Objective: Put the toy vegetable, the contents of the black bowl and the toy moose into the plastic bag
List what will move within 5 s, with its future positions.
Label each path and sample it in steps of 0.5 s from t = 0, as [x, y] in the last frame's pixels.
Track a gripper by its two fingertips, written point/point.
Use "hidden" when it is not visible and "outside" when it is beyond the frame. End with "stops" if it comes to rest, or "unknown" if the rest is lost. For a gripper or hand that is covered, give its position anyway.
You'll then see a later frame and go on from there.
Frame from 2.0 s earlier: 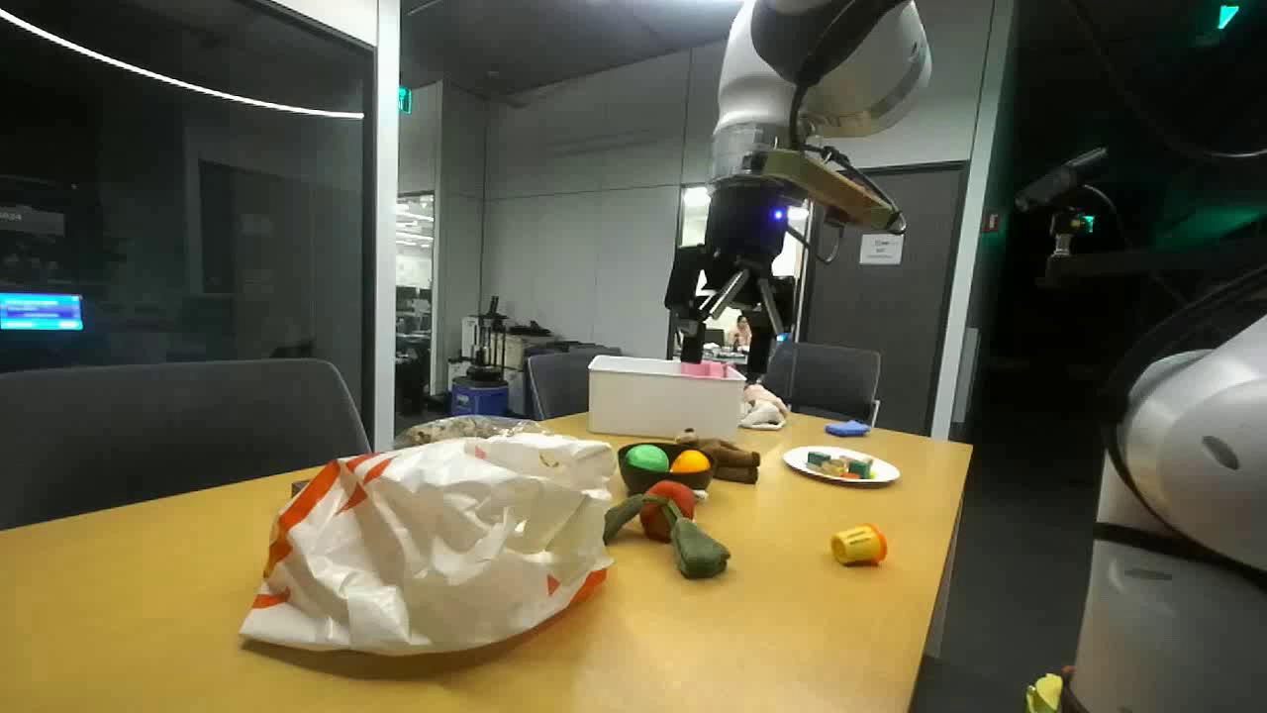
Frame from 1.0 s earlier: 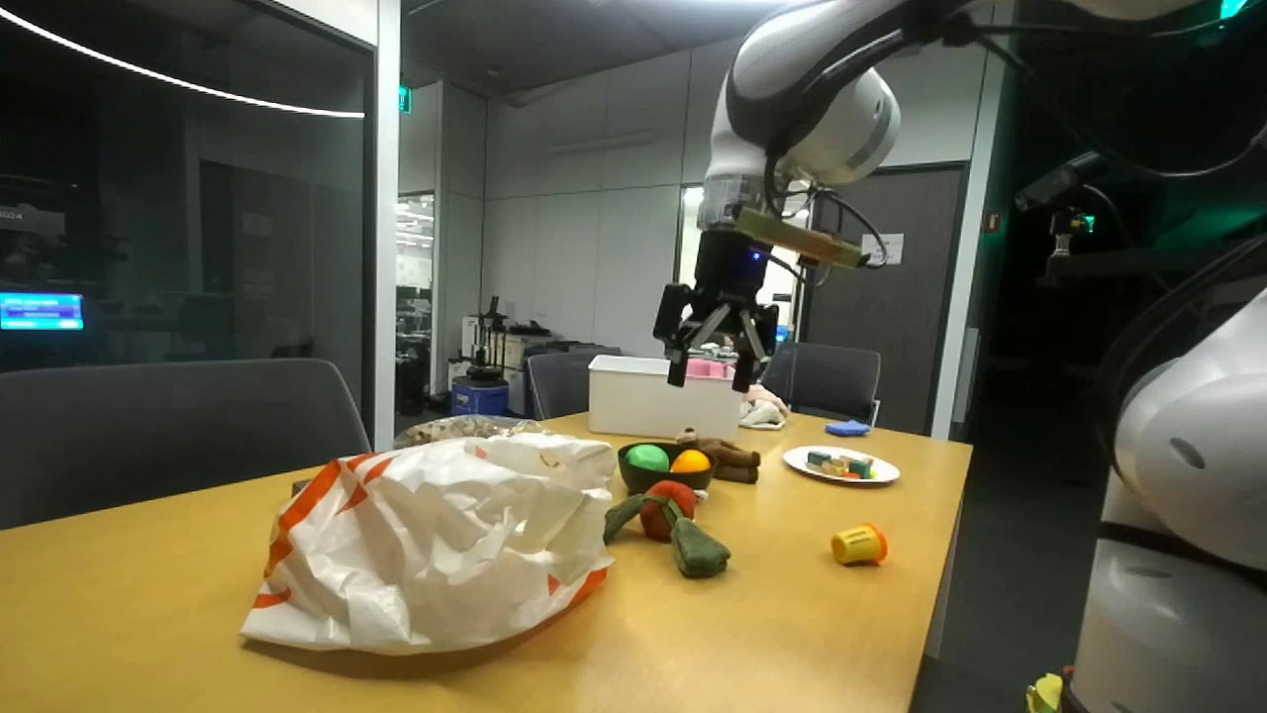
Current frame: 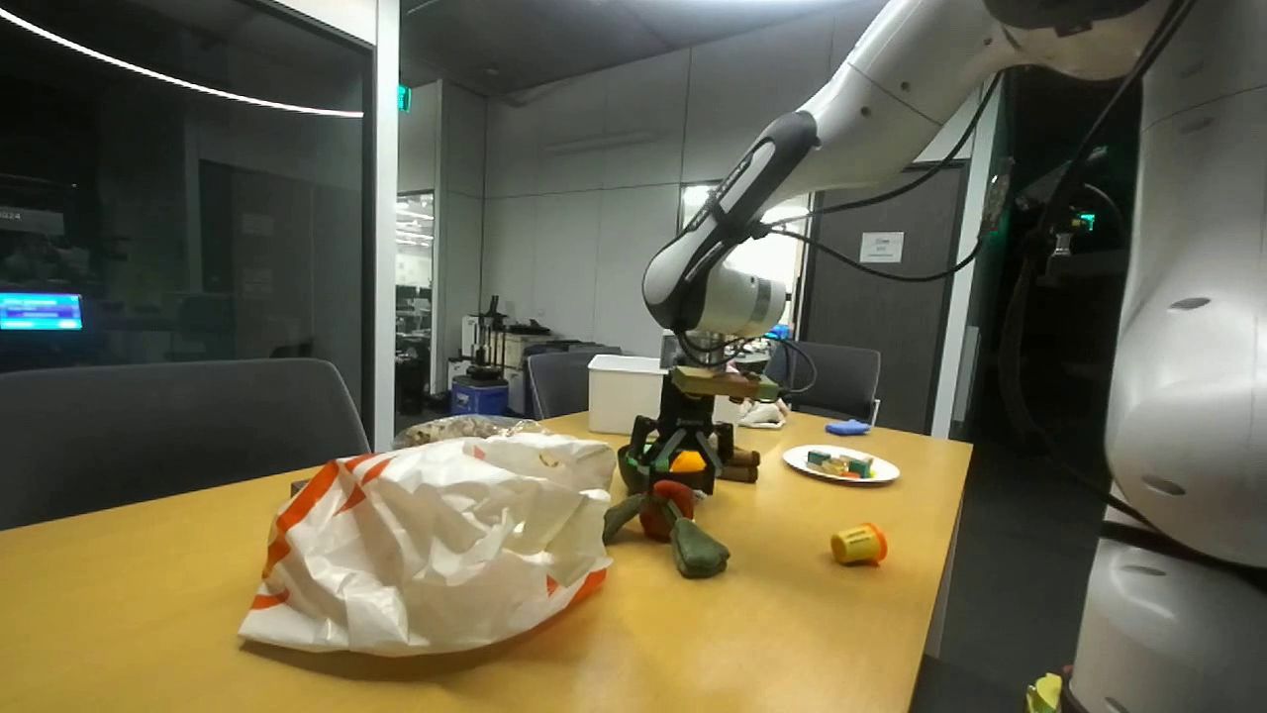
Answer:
red toy vegetable with green leaves: [669, 529] [667, 533] [667, 517] [650, 478] [631, 484] [601, 491] [564, 491] [537, 516] [505, 530] stops
white and orange plastic bag: [434, 545] [434, 545] [434, 545] [434, 545] [434, 545] [434, 545] [434, 547] [422, 549] [398, 548] stops
gripper: [706, 492]/[652, 493] [686, 514]/[649, 516] [672, 499]/[659, 500] [650, 455]/[639, 455] [619, 458]/[608, 460] [580, 473]/[572, 479] [542, 470]/[536, 477] [502, 508]/[496, 516] [469, 497]/[446, 517] [524, 446]/[482, 472] [618, 363]/[568, 373]

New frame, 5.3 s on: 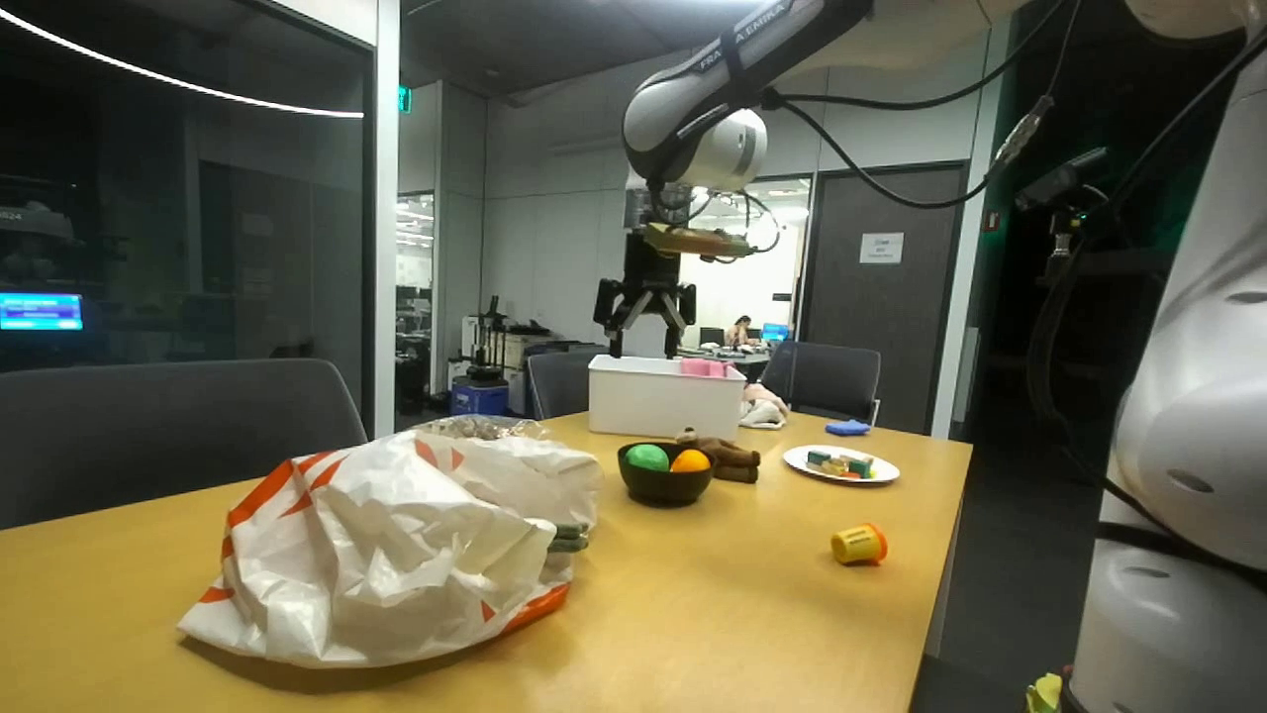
green ball: [647, 465] [647, 465] [647, 465] [647, 465] [650, 465] [649, 454] [636, 425] [597, 431] [561, 488] [524, 491] [487, 495]
gripper: [669, 355]/[619, 358] [694, 383]/[643, 378] [686, 423]/[636, 418] [686, 441]/[637, 437] [679, 458]/[630, 452] [670, 460]/[633, 455] [659, 412]/[621, 409] [618, 417]/[572, 416] [581, 476]/[536, 483] [532, 495]/[500, 513] [491, 467]/[472, 496]

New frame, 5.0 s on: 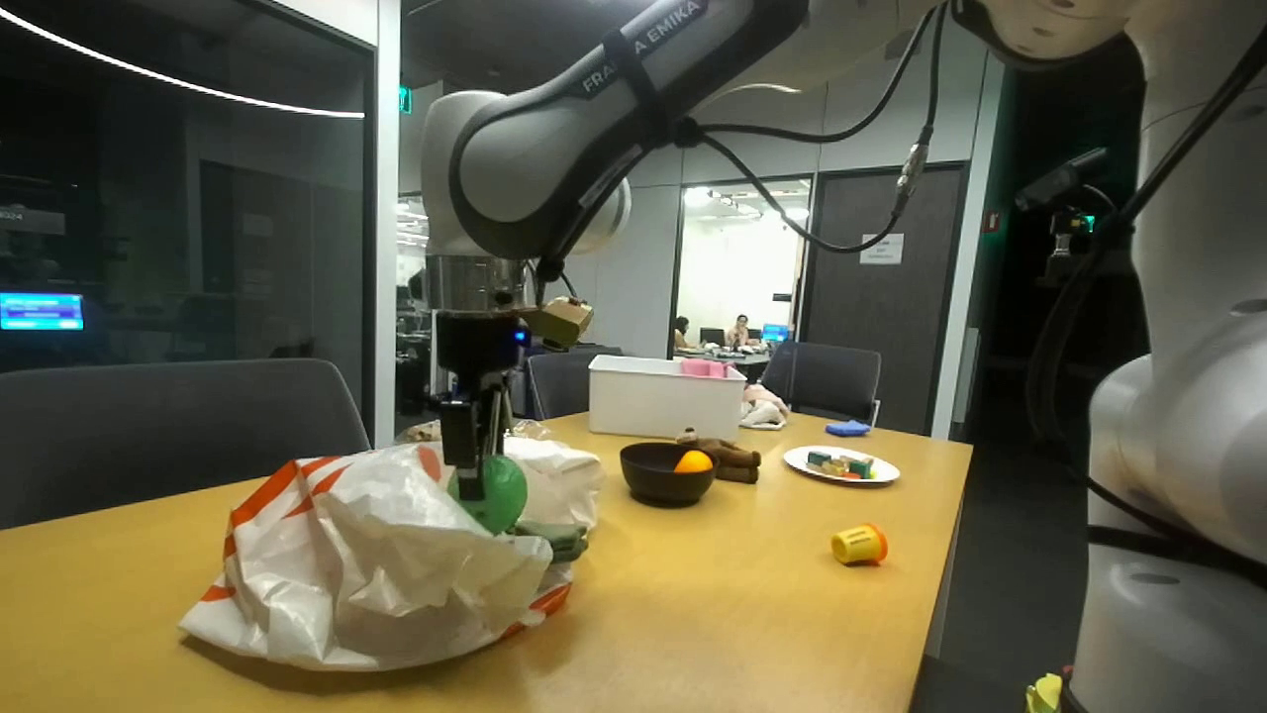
green ball: [487, 495] [453, 481] hidden hidden hidden hidden hidden hidden hidden hidden hidden
gripper: [491, 467]/[472, 496] [453, 457]/[432, 487] [475, 426]/[442, 458] [566, 353]/[523, 372] [658, 349]/[613, 354] [687, 390]/[638, 384] [691, 426]/[641, 416] [709, 449]/[659, 439] [712, 461]/[661, 452] [710, 463]/[660, 454] [711, 472]/[666, 465]

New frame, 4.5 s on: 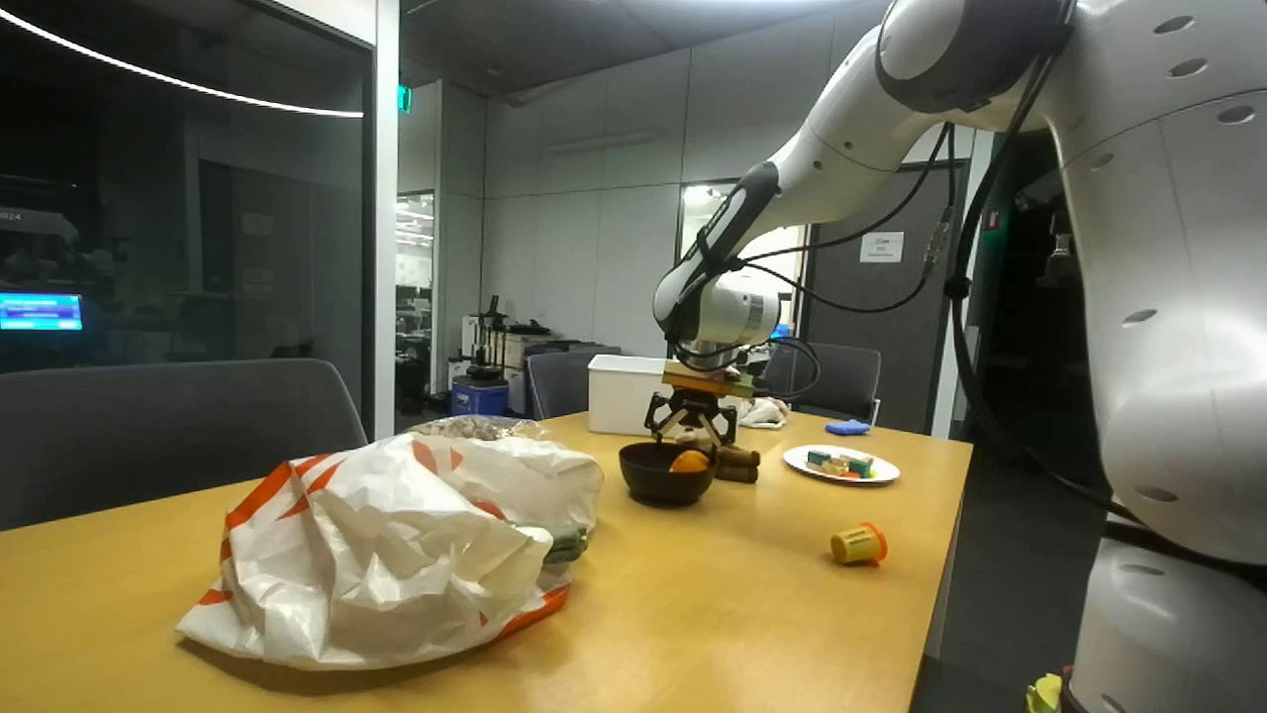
orange toy fruit: [689, 467] [686, 469] [677, 465] [654, 439] [624, 434] [586, 460] [543, 485] [487, 493] [453, 491] hidden hidden
gripper: [710, 463]/[661, 455] [710, 472]/[667, 465] [699, 465]/[667, 460] [679, 439]/[646, 434] [651, 412]/[613, 407] [622, 438]/[580, 439] [572, 468]/[532, 475] [514, 477]/[479, 488] [469, 470]/[424, 479] [524, 446]/[464, 452] [596, 370]/[537, 363]

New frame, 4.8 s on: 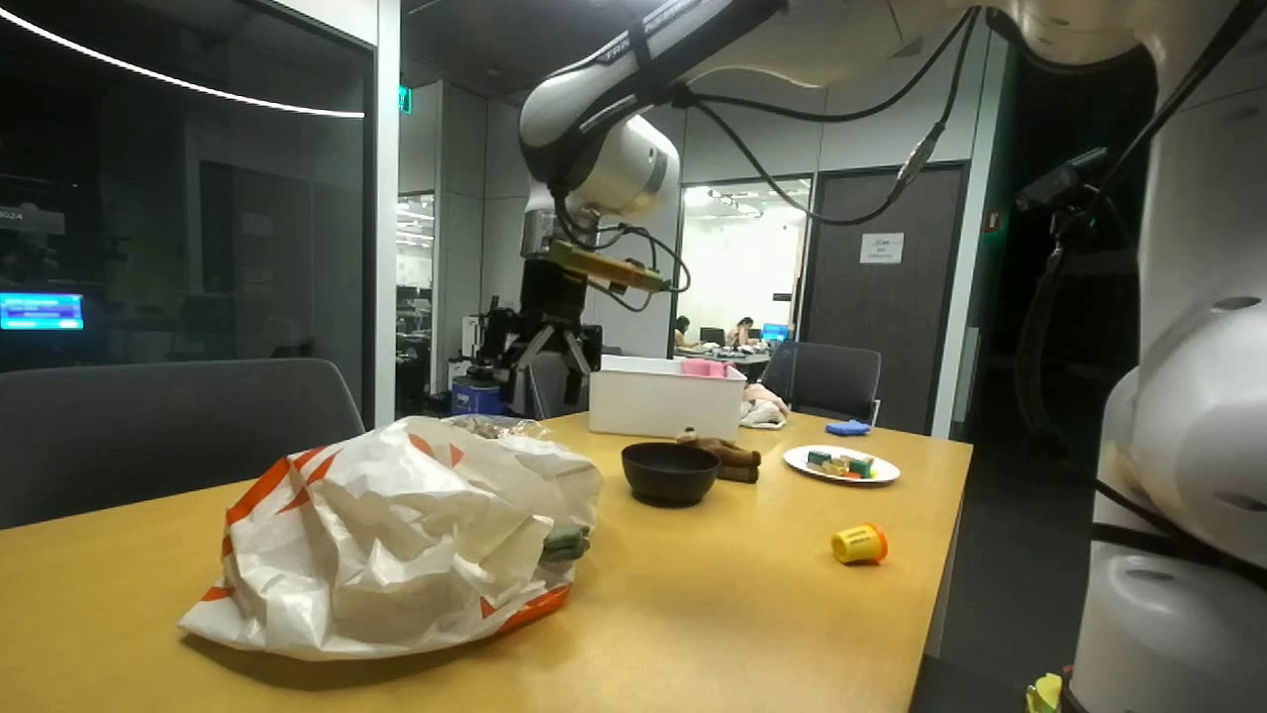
gripper: [570, 405]/[510, 403] [652, 348]/[596, 337] [730, 362]/[679, 348] [748, 386]/[701, 371] [750, 415]/[707, 399] [745, 436]/[704, 418] [746, 442]/[705, 426] [745, 449]/[704, 433] [752, 455]/[711, 441] [745, 460]/[724, 453] [747, 454]/[722, 446]

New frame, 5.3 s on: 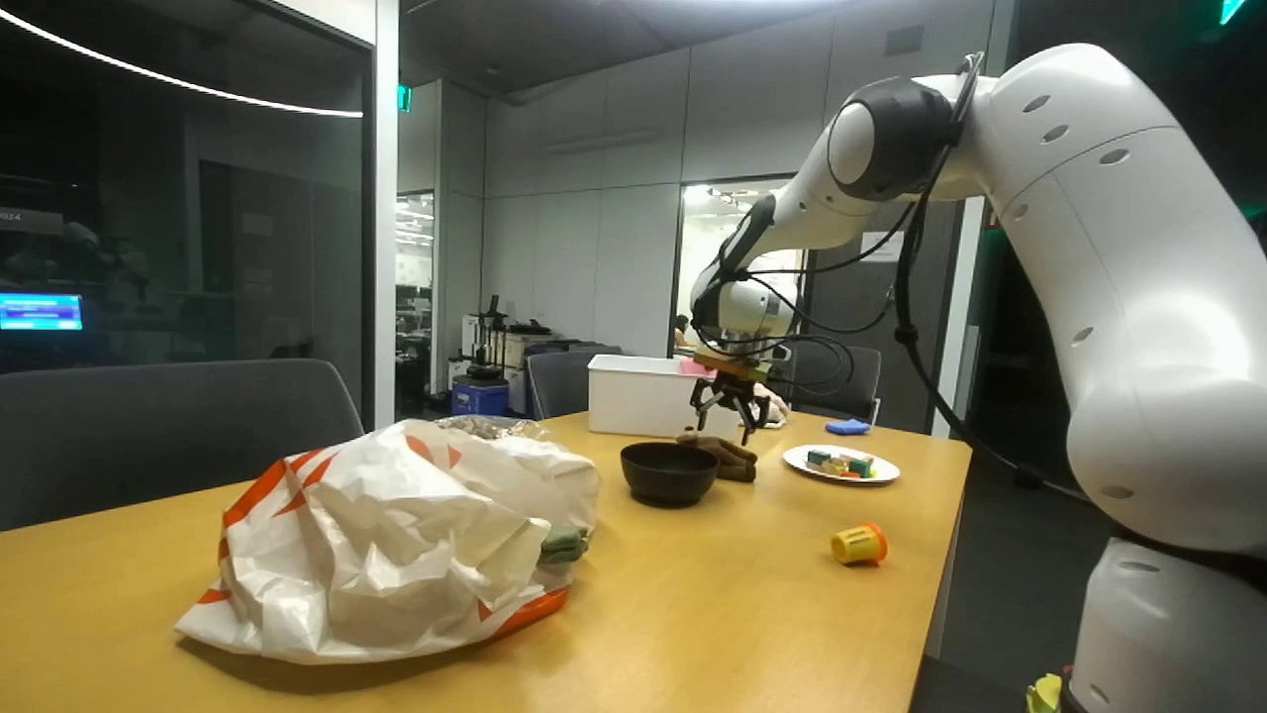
red toy vegetable with green leaves: [505, 545] [505, 545] [505, 545] [505, 545] [505, 545] [505, 545] [505, 545] [505, 545] [500, 550] [474, 547] [416, 555]
brown toy moose: [717, 458] [717, 458] [721, 456] [722, 442] [694, 396] [675, 399] [667, 439] [660, 479] [615, 481] [551, 478] [487, 489]
white and orange plastic bag: [394, 541] [394, 541] [394, 541] [394, 541] [394, 541] [394, 541] [394, 541] [394, 541] [389, 543] [359, 548] [283, 558]
gripper: [745, 444]/[705, 432] [739, 454]/[698, 443] [731, 458]/[709, 452] [724, 437]/[720, 436] [699, 380]/[695, 378] [665, 361]/[661, 360] [665, 409]/[660, 409] [668, 464]/[663, 466] [623, 463]/[620, 466] [564, 465]/[559, 468] [497, 470]/[493, 473]

